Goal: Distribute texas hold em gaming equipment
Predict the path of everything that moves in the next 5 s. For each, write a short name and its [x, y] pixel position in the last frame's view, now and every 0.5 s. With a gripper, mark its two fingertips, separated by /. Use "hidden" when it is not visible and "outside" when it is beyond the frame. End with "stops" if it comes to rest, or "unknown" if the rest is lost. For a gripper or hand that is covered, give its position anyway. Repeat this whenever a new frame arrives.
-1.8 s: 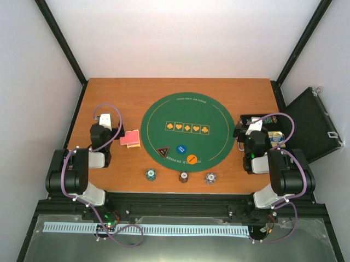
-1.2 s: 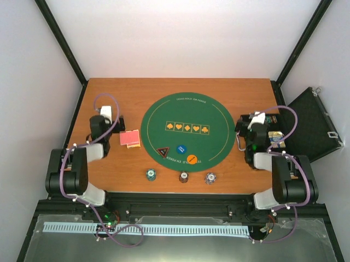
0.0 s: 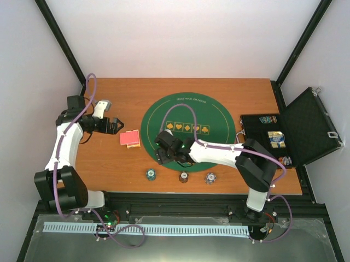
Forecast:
robot's right gripper: [158, 155]/[173, 149] [160, 161]/[171, 156] [160, 156]/[167, 153] [154, 144]/[160, 141] [152, 135]/[160, 132] [171, 144]/[186, 140] [176, 152]/[187, 149] [178, 151]/[185, 149] [182, 134]/[189, 133] [184, 112]/[191, 111] [183, 123]/[196, 120]

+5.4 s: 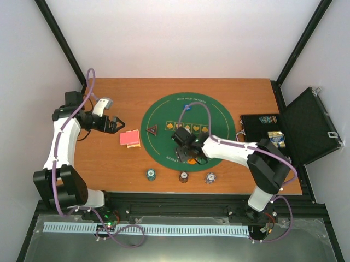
orange big blind button: [192, 159] hidden hidden hidden hidden [207, 157] [207, 157] [209, 158] hidden hidden hidden
robot's left gripper: [109, 122]/[124, 125] [109, 122]/[124, 125] [109, 122]/[124, 125] [109, 122]/[124, 125] [109, 121]/[124, 124] [108, 121]/[123, 124] [107, 120]/[122, 124] [106, 120]/[122, 124] [104, 122]/[121, 125] [101, 123]/[119, 125] [101, 122]/[118, 124]
robot's right gripper: [179, 154]/[194, 148] [184, 162]/[198, 157] [185, 159]/[197, 155] [195, 159]/[207, 156] [201, 157]/[214, 155] [199, 151]/[210, 148] [202, 154]/[211, 153] [199, 148]/[212, 146] [156, 157]/[175, 146] [143, 174]/[159, 162] [144, 178]/[156, 168]

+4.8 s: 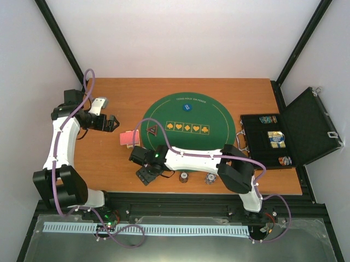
robot's right gripper: [143, 178]/[157, 167] [145, 178]/[156, 169] [147, 176]/[154, 170] [147, 177]/[154, 171] [146, 173]/[153, 168] [152, 139]/[159, 135] [160, 138]/[166, 134] [159, 139]/[166, 135] [157, 138]/[164, 135] [156, 138]/[169, 130] [141, 166]/[154, 153]

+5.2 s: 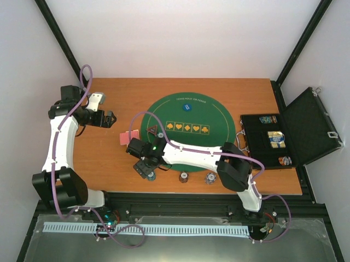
robot's right gripper: [141, 171]/[155, 158] [144, 177]/[156, 166] [144, 178]/[154, 169] [146, 177]/[154, 170] stops

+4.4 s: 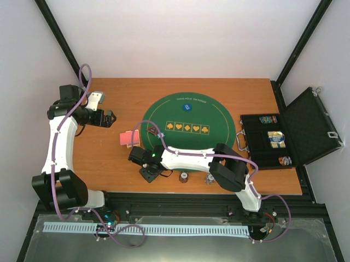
teal poker chip: hidden hidden hidden hidden hidden hidden [199, 112] [194, 113] [190, 114] stops
robot's right gripper: [147, 176]/[155, 169] [147, 176]/[155, 169] [147, 176]/[155, 169] [147, 175]/[154, 170] [146, 168]/[153, 163] [172, 122]/[180, 119] [194, 110]/[201, 109] [190, 114]/[197, 113] [185, 115]/[192, 114] [183, 115]/[194, 112] [151, 139]/[165, 130]

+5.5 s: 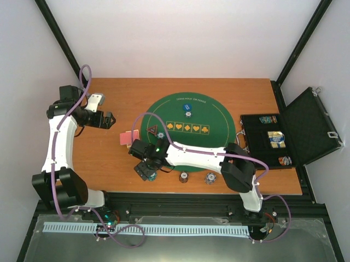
robot's right gripper: [141, 173]/[156, 161] [143, 177]/[155, 168] [145, 178]/[155, 169] [147, 179]/[155, 171] [147, 179]/[155, 172] [147, 179]/[155, 172] [148, 178]/[156, 171] [148, 177]/[155, 171] [148, 169]/[154, 163] [188, 156]/[196, 153] [192, 153]/[200, 151]

